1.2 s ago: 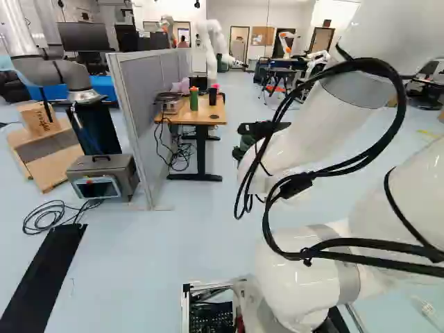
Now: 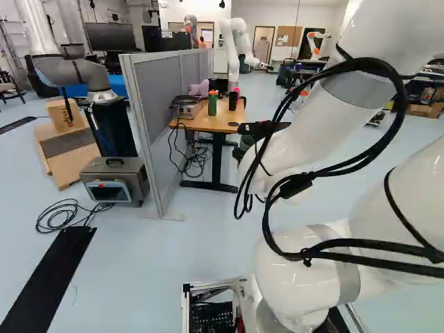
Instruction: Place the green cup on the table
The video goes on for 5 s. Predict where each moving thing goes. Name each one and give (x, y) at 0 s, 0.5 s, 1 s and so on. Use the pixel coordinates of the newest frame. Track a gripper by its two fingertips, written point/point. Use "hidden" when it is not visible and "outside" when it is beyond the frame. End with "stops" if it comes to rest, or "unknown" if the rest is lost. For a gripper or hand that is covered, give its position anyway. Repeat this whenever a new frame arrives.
green cup: (248, 149) (247, 145) (246, 141) (245, 137) (243, 134) (241, 133) (237, 134) (233, 135) (229, 134) stops
black robot gripper: (234, 149)/(258, 151) (234, 145)/(257, 147) (234, 141)/(256, 143) (233, 137)/(255, 139) (232, 134)/(252, 135) (231, 132)/(250, 133) (228, 133)/(246, 134) (225, 133)/(242, 135) (221, 133)/(238, 134) (219, 132)/(238, 133) (216, 131)/(240, 132)

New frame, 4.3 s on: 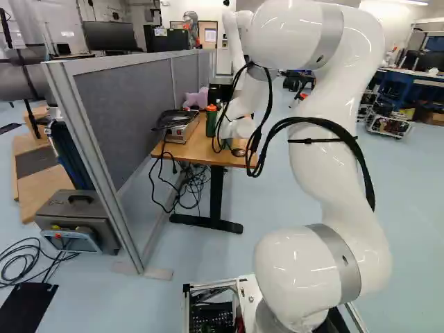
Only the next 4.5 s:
black robot gripper: (220, 133)/(237, 134) (217, 131)/(239, 133) (214, 130)/(241, 132) (214, 130)/(242, 132) (213, 130)/(242, 133) (212, 132)/(243, 134) (215, 135)/(246, 137) (219, 140)/(252, 142) (223, 146)/(257, 148) (228, 151)/(263, 153)

